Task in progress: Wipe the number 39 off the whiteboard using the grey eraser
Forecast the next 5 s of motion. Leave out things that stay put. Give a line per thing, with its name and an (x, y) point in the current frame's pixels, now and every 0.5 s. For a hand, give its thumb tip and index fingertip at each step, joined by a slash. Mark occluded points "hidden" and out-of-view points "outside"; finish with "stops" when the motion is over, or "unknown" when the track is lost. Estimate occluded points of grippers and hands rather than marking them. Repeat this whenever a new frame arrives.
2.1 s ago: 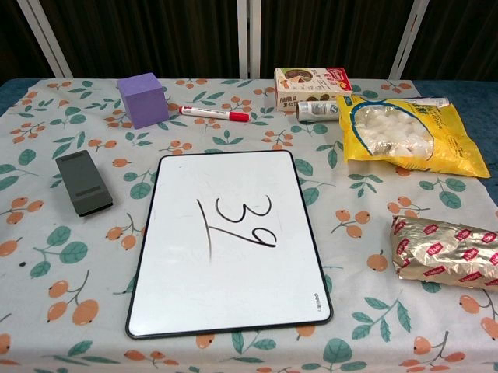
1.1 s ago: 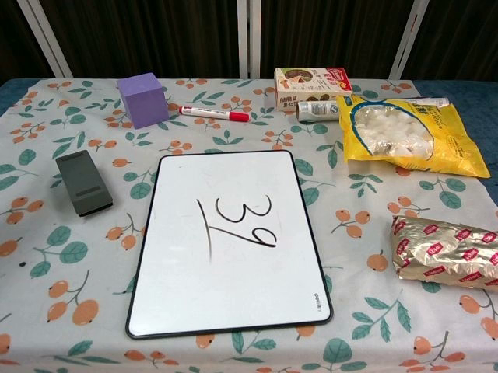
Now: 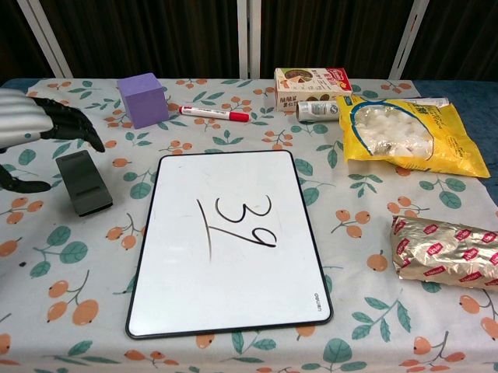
grey eraser: (84, 183) (85, 183) (85, 183) (85, 184) (85, 185) (84, 181) (95, 167) (133, 190) (185, 259) (192, 261) (198, 249)
five-fingered robot hand: (50, 186)/(103, 151) (61, 188)/(101, 165) (65, 191)/(104, 171) (69, 193)/(107, 174) (71, 197)/(107, 179) (72, 193)/(103, 175) (83, 182)/(114, 159) (115, 207)/(156, 177) (164, 274)/(206, 244) (174, 274)/(211, 246) (181, 261)/(216, 235)

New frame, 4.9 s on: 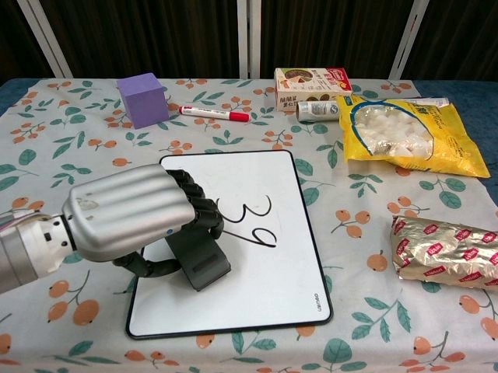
grey eraser: (197, 252) (202, 238) (212, 220) (214, 197) (225, 211) (246, 239) (258, 235) (254, 208) (239, 177) (220, 168) (92, 138)
five-fingered robot hand: (180, 264)/(215, 238) (187, 249)/(219, 225) (198, 231)/(229, 207) (202, 209)/(231, 185) (213, 221)/(243, 198) (232, 248)/(264, 224) (244, 244)/(275, 219) (243, 220)/(271, 195) (231, 191)/(255, 166) (211, 183)/(235, 156) (88, 156)/(112, 124)

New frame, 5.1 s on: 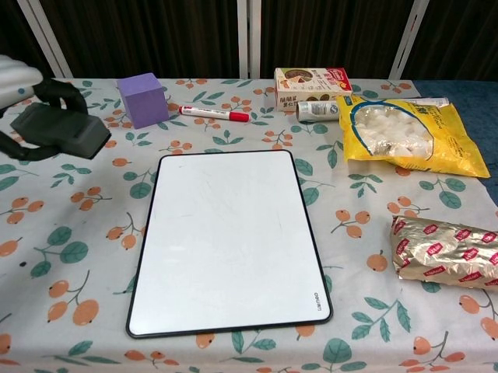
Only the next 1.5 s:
grey eraser: (61, 131) (72, 177) (84, 199) (86, 203)
five-fingered robot hand: (58, 150)/(82, 116) (67, 196)/(93, 164) outside outside

